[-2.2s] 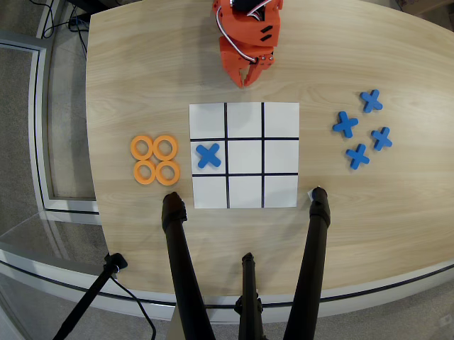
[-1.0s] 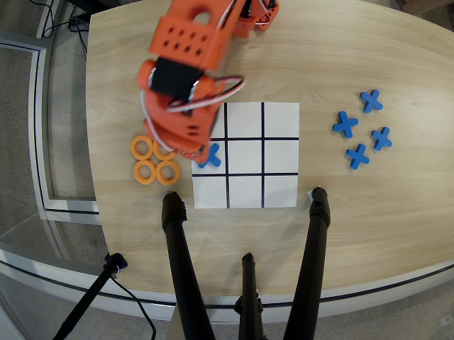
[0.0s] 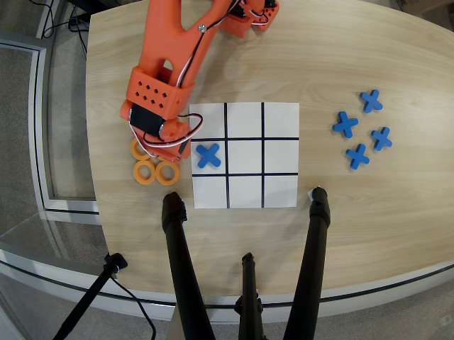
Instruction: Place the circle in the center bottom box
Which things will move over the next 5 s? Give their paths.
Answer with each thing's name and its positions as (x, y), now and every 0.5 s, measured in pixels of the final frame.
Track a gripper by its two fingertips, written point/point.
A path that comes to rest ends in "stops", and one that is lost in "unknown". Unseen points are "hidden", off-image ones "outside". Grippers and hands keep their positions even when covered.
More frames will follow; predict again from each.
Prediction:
gripper: (168, 147)/(180, 153) (170, 150)/(181, 156) (167, 149)/(177, 155) (168, 147)/(178, 153) (168, 147)/(178, 153) (170, 144)/(180, 150) (170, 135)/(181, 141) (163, 114)/(174, 119) (157, 99)/(167, 103) (162, 93)/(164, 94) (174, 122)/(176, 123)

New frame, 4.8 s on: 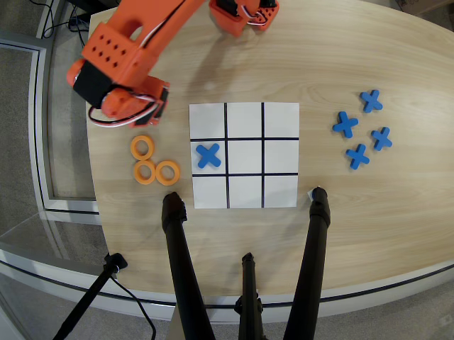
orange ring: hidden (230, 136) (248, 124) (243, 118) hidden (243, 118) stops
gripper: (157, 99)/(159, 99) (242, 139)/(245, 140) (257, 125)/(260, 126) (252, 119)/(254, 120) (250, 125)/(262, 128) (227, 120)/(253, 125) (231, 83)/(232, 83) (194, 59)/(194, 59) (180, 19)/(180, 19) stops

